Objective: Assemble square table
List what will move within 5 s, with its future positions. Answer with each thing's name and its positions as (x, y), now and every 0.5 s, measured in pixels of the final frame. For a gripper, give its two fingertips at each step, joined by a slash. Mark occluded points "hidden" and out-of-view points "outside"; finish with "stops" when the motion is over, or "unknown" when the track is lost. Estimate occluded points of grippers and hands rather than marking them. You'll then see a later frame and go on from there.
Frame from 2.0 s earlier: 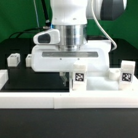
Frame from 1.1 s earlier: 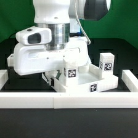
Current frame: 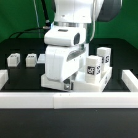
white square tabletop: (78, 77) (85, 78) (82, 81) (72, 79) (63, 78) (64, 79) (65, 80) (73, 81) (90, 80) (94, 79) (92, 81)
gripper: (69, 89)/(70, 88) (90, 94)/(90, 93) (91, 96)/(90, 95) (91, 94)/(90, 93) (88, 88)/(87, 88) (86, 88)/(84, 87) (97, 87)/(95, 87) (95, 88)/(93, 87) (120, 87)/(117, 87) (121, 86)/(119, 85) (121, 88)/(100, 83)

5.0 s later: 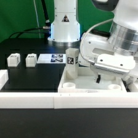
gripper: (121, 88)/(100, 83) (121, 89)/(97, 83) (120, 67)/(96, 58) (72, 54)/(51, 42) (51, 58)/(35, 45) (44, 53)/(38, 41) (40, 50)/(47, 41) (29, 49)/(44, 43) (16, 54)/(36, 52) (18, 58)/(37, 58) (24, 57)/(42, 57)

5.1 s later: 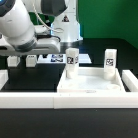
white table leg: (31, 60) (32, 60) (35, 60) (35, 57) (32, 46) (30, 36) (46, 40) (67, 44) (74, 47) (94, 54) (106, 58)
gripper: (25, 58)/(42, 57) (26, 60)/(43, 59) (30, 61)/(41, 60) (32, 60)/(40, 60) (28, 45)/(37, 43) (24, 38)/(33, 36) (35, 40)/(46, 38) (65, 39)/(76, 38) (61, 38)/(73, 39) (92, 49)/(105, 49) (92, 50)/(104, 49)

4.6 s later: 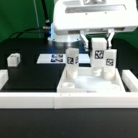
white table leg: (98, 56) (108, 58) (117, 63) (115, 67) (115, 72) (117, 73) stops
gripper: (92, 50)/(104, 49) (93, 50)/(105, 49) (111, 57)/(123, 56) (109, 62)/(121, 61) (109, 68)/(121, 67) (111, 69)/(123, 68) (105, 70)/(129, 68) (104, 70)/(130, 68) (106, 60)/(133, 57) (102, 62)/(129, 59) (103, 64)/(130, 61)

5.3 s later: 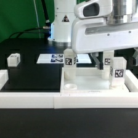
white square tabletop: (93, 81) (94, 81) (100, 82) (102, 82) stops
white table leg: (118, 73) (118, 73) (124, 74) (128, 74) (128, 74) (128, 74) (129, 74) (129, 74) (126, 74) (127, 74) (128, 74)
gripper: (103, 69)/(130, 65) (111, 68)/(123, 67) (120, 67)/(132, 69) (124, 67)/(129, 70) (126, 64)/outside (121, 66)/outside (121, 68)/outside (126, 68)/outside (123, 68)/(133, 71) (126, 68)/(134, 72) (116, 69)/outside

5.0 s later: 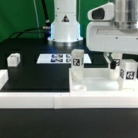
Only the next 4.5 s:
white table leg: (128, 74) (128, 74) (129, 74) (128, 75) (128, 75) (128, 75) (128, 75) (127, 75) (125, 75) (126, 75)
gripper: (116, 69)/outside (118, 70)/outside (124, 70)/(137, 71) (125, 70)/(134, 74) (126, 71)/(134, 75) (117, 71)/outside (114, 73)/outside (121, 73)/(135, 73) (120, 73)/(130, 75) (124, 72)/(128, 75)

